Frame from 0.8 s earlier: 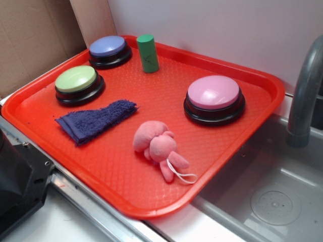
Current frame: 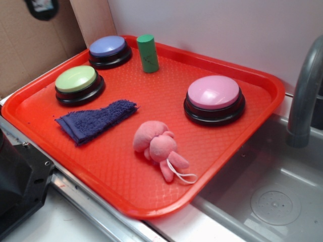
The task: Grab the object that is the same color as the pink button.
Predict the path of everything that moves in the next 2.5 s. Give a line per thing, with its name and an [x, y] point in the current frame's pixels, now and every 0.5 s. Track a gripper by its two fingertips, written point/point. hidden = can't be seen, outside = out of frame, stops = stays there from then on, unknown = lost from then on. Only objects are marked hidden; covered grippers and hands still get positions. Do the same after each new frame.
pink plush bunny: [158, 147] [158, 147] [158, 147] [156, 148] [160, 146] [146, 145]
robot's right gripper: outside/[49, 16] [116, 47]/[100, 79] [174, 110]/[138, 136] [179, 137]/[141, 157] [177, 152]/[147, 171] [160, 151]/[141, 167]

